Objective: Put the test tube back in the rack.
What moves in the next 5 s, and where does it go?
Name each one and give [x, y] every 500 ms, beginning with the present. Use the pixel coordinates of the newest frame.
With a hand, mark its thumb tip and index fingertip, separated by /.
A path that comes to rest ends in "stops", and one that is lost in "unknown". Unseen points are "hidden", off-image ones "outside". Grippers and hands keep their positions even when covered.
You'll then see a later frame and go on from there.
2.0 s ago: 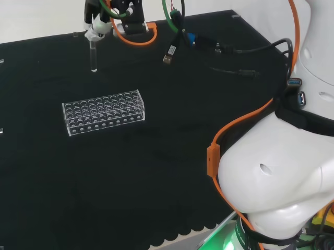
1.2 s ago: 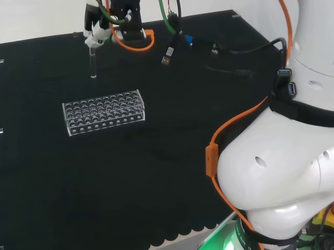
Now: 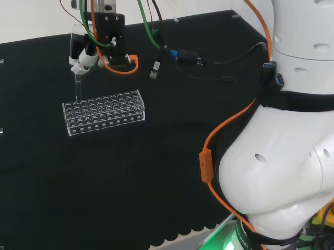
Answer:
clear test tube: [78, 83] [78, 83] [79, 83] [79, 83] [82, 87] [85, 88] [85, 88] [83, 89] [83, 89] [84, 91] [84, 93]
five-fingered robot hand: [77, 70]/[73, 61] [77, 70]/[73, 62] [77, 70]/[74, 62] [78, 70]/[74, 62] [81, 74]/[78, 66] [84, 75]/[81, 67] [83, 76]/[80, 67] [82, 76]/[78, 68] [82, 77]/[78, 69] [82, 78]/[79, 70] [82, 81]/[78, 72]

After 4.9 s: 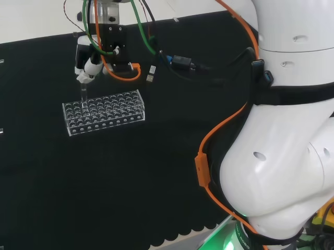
clear test tube: [84, 92] [83, 96] [82, 99] [83, 101] [84, 104] [84, 107] [84, 109] [83, 110] [80, 110] [76, 111] [76, 111]
clear acrylic test tube rack: [104, 113] [104, 113] [104, 113] [104, 113] [104, 113] [103, 114] [103, 114] [102, 114] [99, 114] [95, 114] [95, 114]
five-fingered robot hand: [82, 80]/[79, 71] [81, 84]/[77, 76] [80, 86]/[76, 78] [80, 89]/[76, 80] [81, 92]/[77, 84] [81, 95]/[77, 87] [80, 97]/[76, 89] [78, 99]/[74, 91] [77, 101]/[70, 91] [76, 100]/[65, 86] [75, 94]/[63, 79]

